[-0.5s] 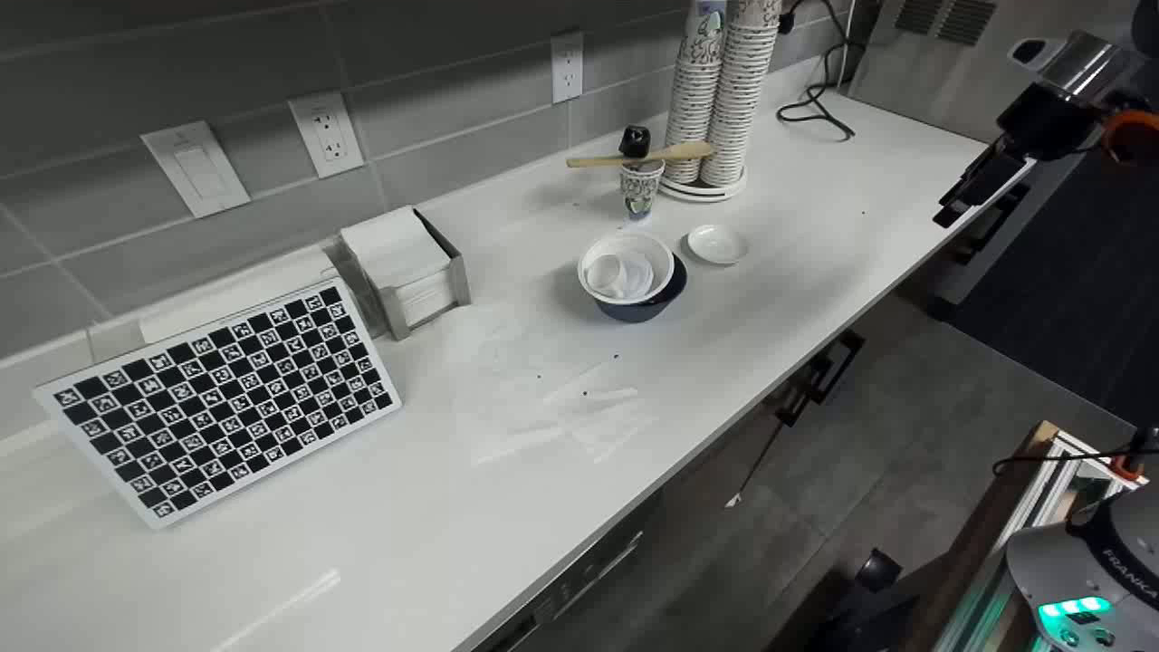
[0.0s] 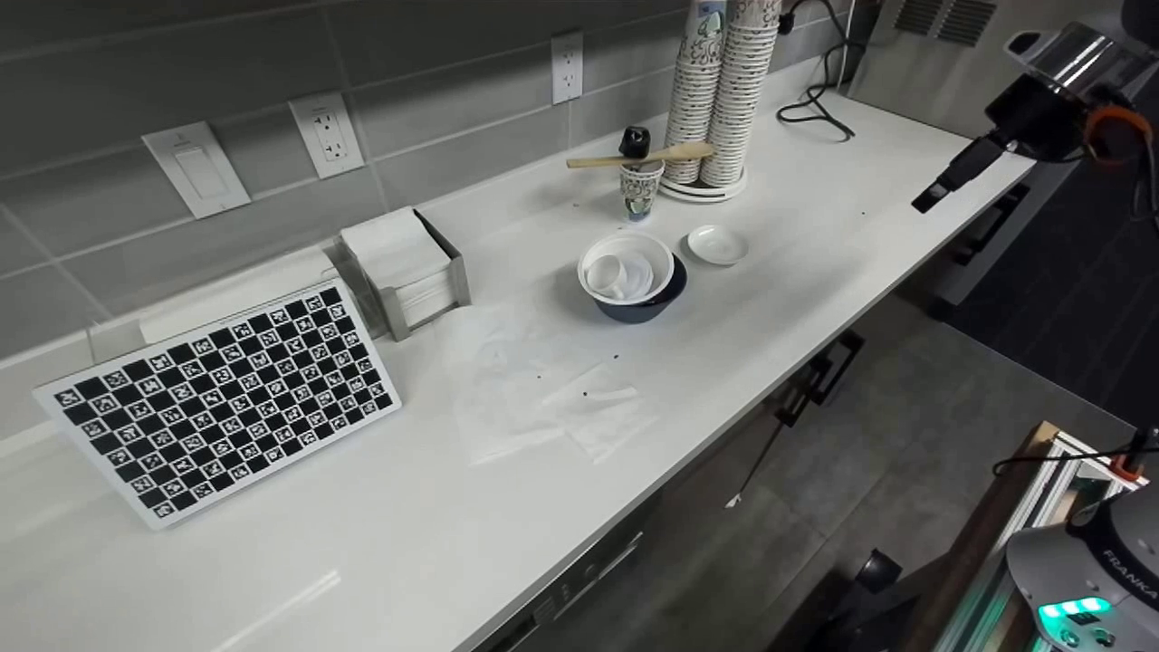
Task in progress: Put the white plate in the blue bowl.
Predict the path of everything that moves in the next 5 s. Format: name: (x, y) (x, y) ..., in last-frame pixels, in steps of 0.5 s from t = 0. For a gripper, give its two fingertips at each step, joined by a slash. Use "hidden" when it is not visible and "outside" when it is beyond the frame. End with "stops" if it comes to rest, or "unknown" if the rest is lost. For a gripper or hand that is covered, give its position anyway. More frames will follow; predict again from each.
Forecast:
small white plate: (717, 244) (717, 244) (717, 244) (717, 244) (717, 244) (717, 244) (717, 244) (716, 244) (716, 237) (716, 219) (717, 201)
gripper: (925, 198)/(915, 207) (828, 197)/(807, 195) (805, 214)/(780, 210) (801, 223)/(781, 204) (769, 232)/(749, 206) (756, 234)/(735, 207) (746, 243)/(730, 219) (737, 243)/(725, 226) (730, 239)/(727, 236) (729, 231)/(728, 229) (742, 193)/(740, 192)

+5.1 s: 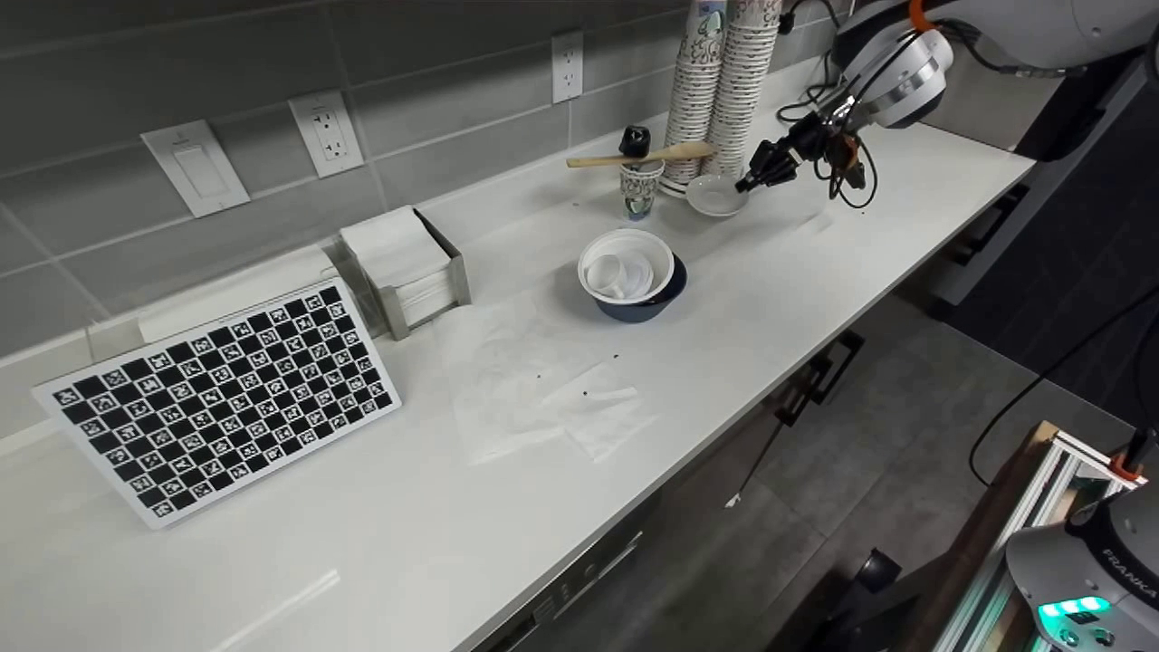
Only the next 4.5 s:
small white plate: (717, 196) (717, 209) (713, 221) (706, 226) (702, 224) (699, 221) (692, 231) (681, 232) (672, 230) (669, 242)
gripper: (741, 194)/(740, 193) (743, 206)/(741, 205) (737, 208)/(735, 208) (728, 212)/(726, 212) (728, 204)/(726, 204) (721, 201)/(720, 201) (712, 208)/(710, 209) (699, 205)/(697, 206) (687, 203)/(685, 205) (683, 215)/(681, 217)

